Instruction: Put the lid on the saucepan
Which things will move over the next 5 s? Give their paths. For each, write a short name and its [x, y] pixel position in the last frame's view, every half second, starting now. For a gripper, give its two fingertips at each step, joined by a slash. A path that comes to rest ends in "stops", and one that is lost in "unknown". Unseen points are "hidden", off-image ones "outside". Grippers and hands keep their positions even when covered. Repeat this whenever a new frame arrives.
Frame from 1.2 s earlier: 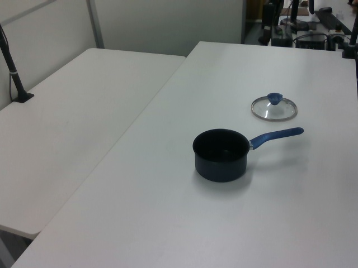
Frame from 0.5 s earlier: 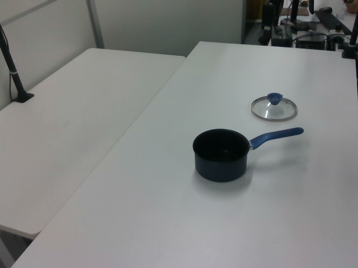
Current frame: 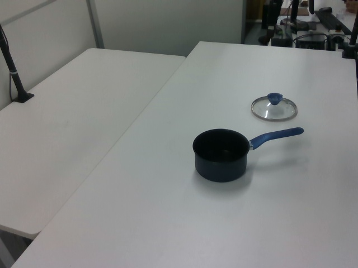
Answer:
glass lid with blue knob: [274, 108] [274, 108] [274, 108] [274, 108] [274, 107] [267, 98] [242, 92] [222, 123] [213, 142] [214, 146] [217, 144]
gripper: [273, 26]/[270, 37] [273, 39]/[270, 51] [277, 77]/[274, 90] [278, 92]/[274, 105] [277, 96]/[275, 105] [274, 85]/[270, 94] [249, 77]/[241, 85] [231, 111]/[220, 119] [219, 134]/[207, 143] [219, 133]/[207, 143] [226, 132]/[215, 142]

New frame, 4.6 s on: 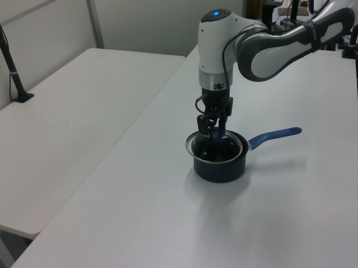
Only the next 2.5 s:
gripper: [221, 133]/[209, 143] [229, 130]/[215, 143] [238, 98]/[221, 112] [244, 74]/[226, 86] [261, 39]/[243, 50] [274, 24]/[264, 34]

